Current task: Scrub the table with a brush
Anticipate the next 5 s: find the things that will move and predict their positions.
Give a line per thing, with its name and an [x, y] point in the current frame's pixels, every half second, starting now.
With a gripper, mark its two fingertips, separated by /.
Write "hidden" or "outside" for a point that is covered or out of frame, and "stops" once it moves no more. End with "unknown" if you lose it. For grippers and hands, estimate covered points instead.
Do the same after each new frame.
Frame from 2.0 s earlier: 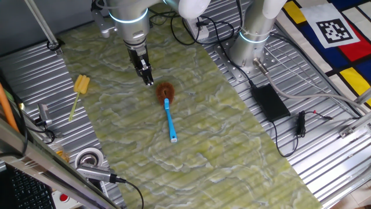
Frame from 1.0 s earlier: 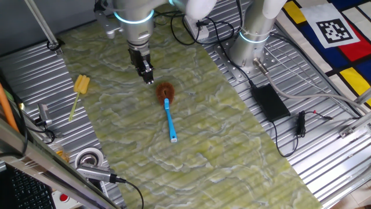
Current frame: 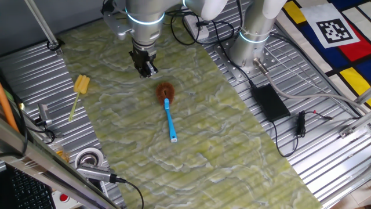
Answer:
gripper: [143, 78]/[143, 78] [143, 78]/[143, 78] [142, 78]/[142, 78] [143, 78]/[143, 78] [143, 77]/[143, 77] [144, 78]/[144, 78] [144, 78]/[144, 78] [143, 78]/[143, 78] [148, 84]/[148, 84] [159, 105]/[154, 104] [159, 104]/[155, 103]

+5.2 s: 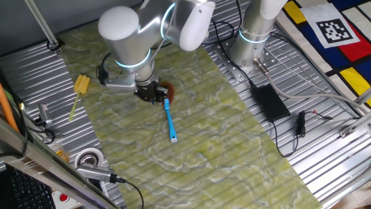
blue-handled scrub brush: [168, 110] [168, 110] [168, 110] [168, 110] [168, 110] [168, 110] [168, 110] [168, 110] [169, 108] [170, 105] [171, 103]
gripper: [159, 104]/[154, 104] [162, 105]/[156, 105] [173, 114]/[160, 116] [176, 122]/[166, 122] [177, 124]/[167, 125] [177, 126]/[167, 127] [176, 127]/[167, 128] [177, 128]/[168, 129] [175, 129]/[169, 129] [173, 123]/[169, 123] [173, 122]/[169, 122]

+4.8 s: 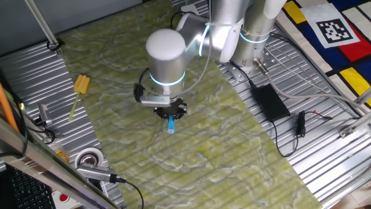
blue-handled scrub brush: [171, 102] [172, 105] [169, 109] [159, 110] [154, 116] [167, 119] [172, 106] [160, 107] [161, 113] [168, 116] [166, 110]
gripper: [173, 121]/[169, 121] [171, 123]/[167, 122] [167, 128]/[163, 127] [159, 129]/[155, 128] [155, 135]/[151, 135] [163, 138]/[159, 137] [167, 125]/[163, 124] [158, 126]/[154, 125] [159, 133]/[155, 132] [163, 135]/[159, 134] [161, 127]/[157, 126]

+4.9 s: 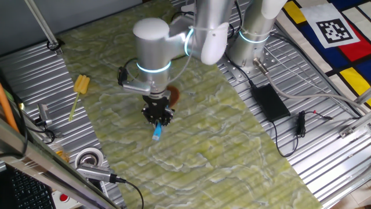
blue-handled scrub brush: [167, 111] [164, 107] [168, 110] [170, 117] [162, 118] [155, 113] [159, 109] [167, 108] [173, 107] [168, 117] [156, 121]
gripper: [161, 128]/[157, 128] [159, 125]/[155, 124] [164, 128]/[161, 127] [166, 136]/[162, 135] [156, 137]/[152, 136] [149, 132]/[145, 131] [154, 127]/[150, 126] [162, 122]/[158, 121] [167, 126]/[163, 125] [161, 136]/[157, 134] [148, 141]/[145, 139]

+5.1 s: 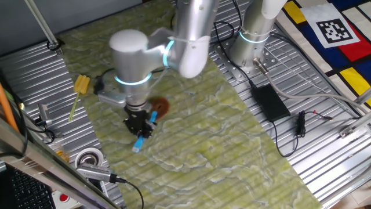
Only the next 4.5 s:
blue-handled scrub brush: [152, 122] [146, 115] [151, 111] [157, 117] [163, 124] [148, 121] [146, 114] [153, 114] [156, 117] [158, 118]
gripper: [147, 141]/[143, 139] [139, 134]/[135, 133] [144, 130]/[141, 129] [156, 133]/[153, 132] [155, 142]/[152, 140] [140, 141]/[137, 139] [139, 133]/[135, 132] [146, 133]/[142, 132] [149, 137]/[146, 135] [149, 140]/[146, 138]

